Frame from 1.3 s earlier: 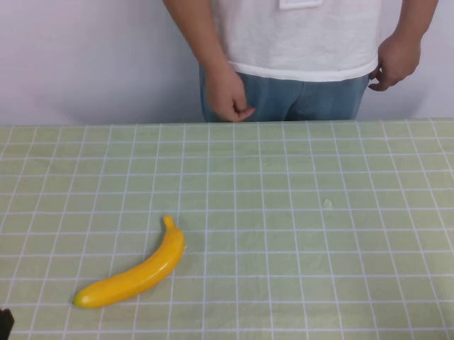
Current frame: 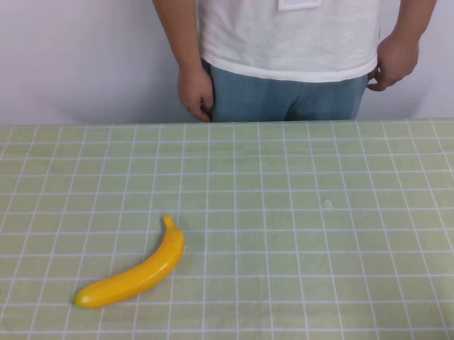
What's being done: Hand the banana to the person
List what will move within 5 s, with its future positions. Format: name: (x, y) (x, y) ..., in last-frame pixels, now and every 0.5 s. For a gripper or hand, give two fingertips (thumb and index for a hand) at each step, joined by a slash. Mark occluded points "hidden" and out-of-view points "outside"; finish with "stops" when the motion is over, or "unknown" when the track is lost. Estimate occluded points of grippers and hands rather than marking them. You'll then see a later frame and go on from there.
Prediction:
yellow banana: (138, 276) (138, 276) (138, 276) (138, 276) (138, 276) (138, 276) (138, 276) (138, 276) (138, 278) (139, 259) (170, 196)
robot's left gripper: outside outside outside outside (4, 183)/(5, 183) (39, 229)/(73, 244) (91, 234)/(115, 256) (117, 261)/(137, 281) (112, 285)/(130, 307) (112, 288)/(123, 302) (140, 208)/(148, 228)

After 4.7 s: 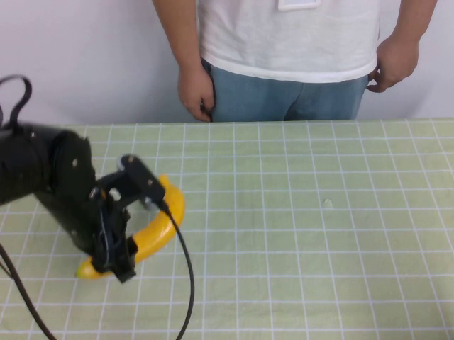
yellow banana: (140, 238) (189, 168) (214, 157) (209, 161) (202, 168) (198, 170) (199, 160) (204, 149) (206, 145) stops
human hand on the left: (210, 108)/(211, 120) (206, 108)/(215, 123) (184, 163)/(213, 220) (185, 165)/(219, 219) (181, 161)/(213, 211) (179, 161)/(210, 201) (176, 158)/(213, 192) (173, 152)/(219, 184) (221, 141)/(225, 150) (225, 138)/(228, 147) (224, 139)/(227, 147)
human hand on the right: (369, 79)/(367, 88) (370, 78)/(369, 86) (375, 76)/(374, 86) (376, 71)/(375, 79) (376, 70)/(375, 78) (375, 68)/(374, 77) (373, 70)/(372, 80) (371, 73)/(370, 82) (368, 76)/(367, 85) stops
robot's left gripper: (115, 253)/(125, 270) (157, 178)/(165, 198) (185, 164)/(192, 184) (179, 163)/(185, 182) (176, 181)/(182, 200) (171, 177)/(181, 202) (159, 127)/(181, 166) (142, 134)/(143, 135) (118, 179)/(118, 179) (118, 183)/(119, 183) (45, 144)/(45, 144)

